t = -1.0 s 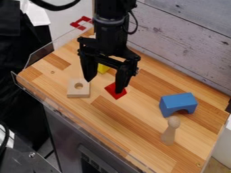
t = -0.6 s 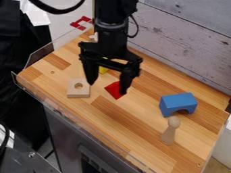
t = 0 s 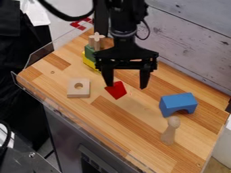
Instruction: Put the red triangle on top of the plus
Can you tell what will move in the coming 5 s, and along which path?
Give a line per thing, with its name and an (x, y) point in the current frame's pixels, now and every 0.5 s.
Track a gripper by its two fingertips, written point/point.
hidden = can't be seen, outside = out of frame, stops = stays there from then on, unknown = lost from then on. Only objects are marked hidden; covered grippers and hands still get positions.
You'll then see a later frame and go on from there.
red triangle block: (116, 90) (116, 90) (116, 90) (116, 90) (115, 92) (109, 93) (87, 69) (61, 43) (66, 40) (82, 35) (94, 36)
black robot gripper: (110, 86)/(143, 88) (115, 86)/(145, 83) (112, 88)/(139, 82) (109, 94)/(134, 85) (108, 100)/(131, 91) (99, 99)/(120, 96) (77, 73)/(96, 75) (55, 46)/(65, 50) (60, 42)/(68, 47) (74, 37)/(83, 43) (86, 38)/(96, 43)

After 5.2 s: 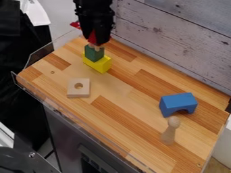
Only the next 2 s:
red triangle block: (99, 37) (101, 33) (100, 33) (98, 35) (98, 35)
black robot gripper: (90, 38)/(101, 44) (93, 34)/(103, 39) (89, 34)/(103, 39) (81, 34)/(101, 41) (77, 33)/(98, 41)

